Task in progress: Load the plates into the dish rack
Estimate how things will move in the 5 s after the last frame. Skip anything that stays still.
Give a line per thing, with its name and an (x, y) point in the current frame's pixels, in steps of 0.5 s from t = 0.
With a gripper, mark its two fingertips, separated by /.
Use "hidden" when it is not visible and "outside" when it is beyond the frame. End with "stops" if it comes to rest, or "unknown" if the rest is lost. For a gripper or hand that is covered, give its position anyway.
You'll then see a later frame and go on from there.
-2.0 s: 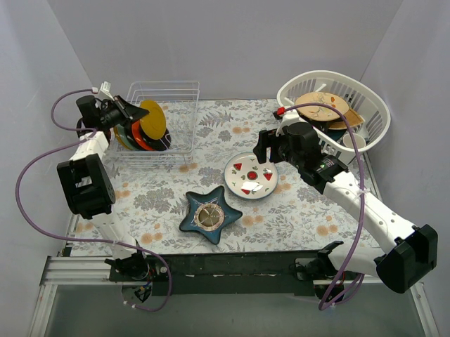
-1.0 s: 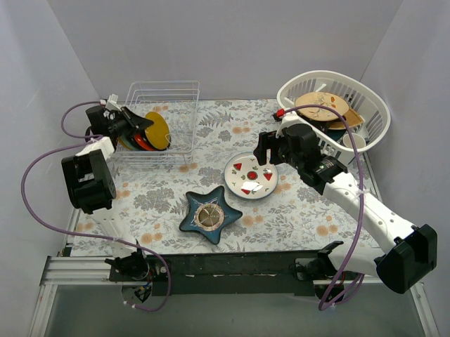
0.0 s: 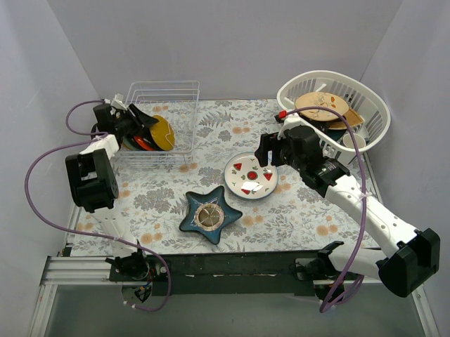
white watermelon-pattern plate: (251, 176) (251, 176) (251, 176) (251, 176) (251, 176) (251, 176) (251, 176) (253, 176) (256, 176) (257, 174) (259, 172)
robot's left gripper: (154, 125)/(158, 120) (137, 98)/(144, 94) (161, 118)/(174, 112) (204, 149)/(219, 146) (212, 157)/(228, 154) (210, 164)/(226, 161) (210, 164)/(225, 161) (209, 166)/(225, 163) (211, 167)/(226, 164) (218, 169)/(232, 166) (219, 173)/(233, 169)
robot's right gripper: (256, 152)/(274, 148) (256, 153)/(274, 148) (268, 154)/(286, 153) (271, 160)/(282, 161) (278, 174)/(285, 176) (278, 178)/(283, 179) (277, 178)/(279, 178) (279, 176)/(279, 176) (282, 171)/(282, 171) (281, 165)/(281, 165) (285, 162)/(285, 162)

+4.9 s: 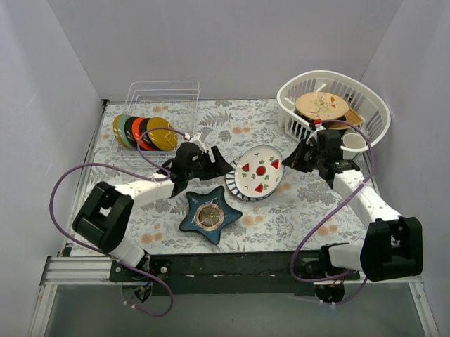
white watermelon-pattern plate: (259, 171) (259, 173) (261, 178) (262, 181) (262, 180) (263, 180) (265, 180) (269, 181) (269, 183) (268, 184) (265, 183)
robot's left gripper: (219, 172)/(233, 168) (222, 174)/(236, 171) (231, 176)/(244, 173) (233, 179)/(246, 176) (234, 179)/(247, 177) (233, 183)/(246, 181) (244, 181)/(246, 181) (248, 182)/(249, 181) (248, 183)/(250, 182) (247, 183)/(249, 182) (243, 183)/(245, 182)
robot's right gripper: (284, 162)/(284, 162) (285, 165)/(285, 165) (289, 173)/(289, 173) (289, 181)/(289, 181) (290, 180)/(290, 180) (290, 179)/(290, 179) (292, 183)/(292, 183) (285, 185)/(292, 189) (284, 184)/(292, 188) stops

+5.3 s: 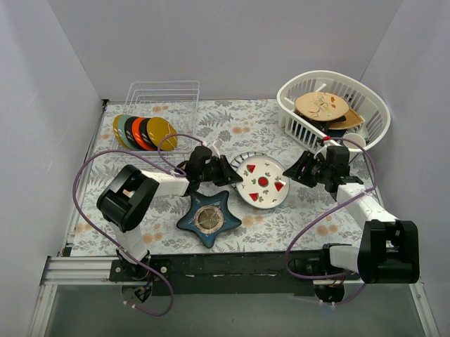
white watermelon-pattern plate: (262, 182) (263, 176) (258, 168) (253, 159) (255, 155) (257, 161) (259, 163) (262, 160) (262, 159) (262, 160) (266, 136)
robot's left gripper: (241, 179)/(243, 179) (240, 174)/(242, 173) (228, 162)/(229, 161) (229, 158)/(231, 158) (231, 154)/(232, 153) (233, 160)/(234, 160) (235, 164)/(236, 163) (237, 160)/(238, 159) (238, 157)/(240, 155) (233, 155)/(243, 149) (194, 120)/(207, 112)
robot's right gripper: (284, 173)/(292, 177) (283, 170)/(291, 174) (284, 164)/(293, 168) (277, 161)/(285, 166) (274, 160)/(279, 165) (274, 157)/(276, 160) (273, 156)/(273, 159) (273, 159)/(273, 160) (274, 159)/(274, 160) (273, 162)/(273, 163) (283, 128)/(285, 128)

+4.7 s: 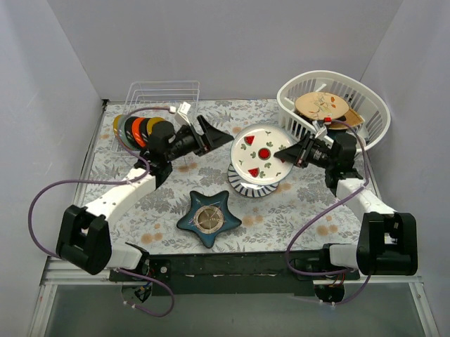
white watermelon-pattern plate: (263, 154) (268, 120) (259, 112) (240, 122) (238, 105) (237, 99) (231, 109) (225, 120) stops
robot's left gripper: (221, 143)/(232, 136) (189, 119)/(203, 110) (168, 97)/(184, 85) (177, 105)/(189, 90) (190, 109)/(200, 93) (194, 98)/(201, 78) (203, 100)/(210, 81) (209, 107)/(217, 89) (217, 118)/(222, 110) stops
robot's right gripper: (275, 153)/(276, 153) (291, 110)/(293, 111) (267, 105)/(270, 104) (250, 129)/(253, 127) (244, 106)/(247, 105) (242, 107)/(245, 106) (239, 111)/(241, 110) (229, 124)/(231, 122) (227, 126)/(229, 124) (228, 127)/(230, 125) (225, 132)/(241, 121)

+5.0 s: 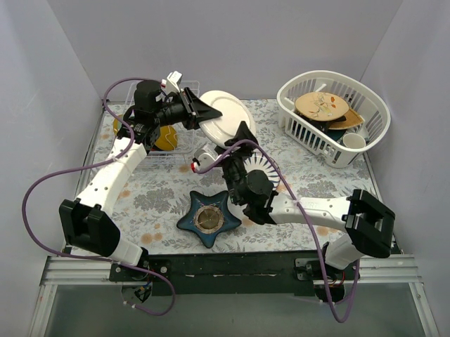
white watermelon-pattern plate: (226, 120) (206, 107) (166, 100) (154, 111) (156, 122) (161, 127) stops
robot's left gripper: (219, 116)/(221, 112) (209, 105)/(210, 102) (158, 97)/(160, 95) (149, 111)/(152, 110) (153, 124)/(155, 122) (158, 126)/(160, 124) (164, 126)/(166, 125) (160, 128)/(166, 125) (149, 123)/(159, 119) (138, 121)/(149, 115) (123, 109)/(139, 101)
robot's right gripper: (224, 133)/(241, 122) (203, 164)/(224, 145) (229, 163)/(255, 147) (236, 173)/(260, 159) (237, 173)/(262, 159) (241, 174)/(265, 160) (243, 175)/(268, 162) (242, 176)/(266, 163) (240, 177)/(264, 164) (240, 177)/(264, 164) (264, 158)/(289, 152)

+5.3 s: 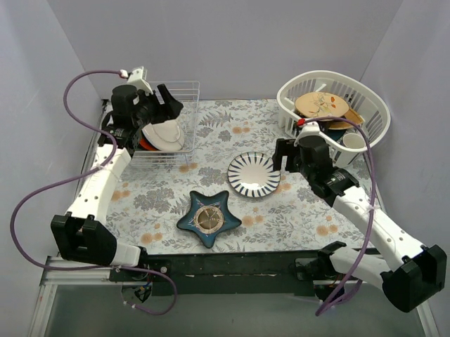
blue-striped white plate: (254, 174) (254, 174) (254, 174) (253, 174) (255, 172) (260, 165) (262, 156) (262, 154) (264, 153) (257, 148) (247, 139)
robot's left gripper: (164, 108)/(181, 104) (212, 147)/(228, 147) (214, 157)/(231, 156) (214, 159)/(230, 157) (215, 158)/(231, 156) (224, 158)/(243, 155) (225, 165)/(243, 161) (237, 160)/(248, 157) (247, 156)/(248, 155) (237, 148)/(238, 147) (232, 142)/(233, 141)
robot's right gripper: (274, 156)/(297, 155) (274, 171)/(291, 174) (274, 176)/(288, 179) (273, 175)/(280, 177) (274, 174)/(274, 174) (287, 162)/(287, 162) (290, 150)/(290, 150) (286, 150)/(286, 150) (291, 152)/(291, 152) (275, 143)/(285, 144) (263, 146)/(269, 146)

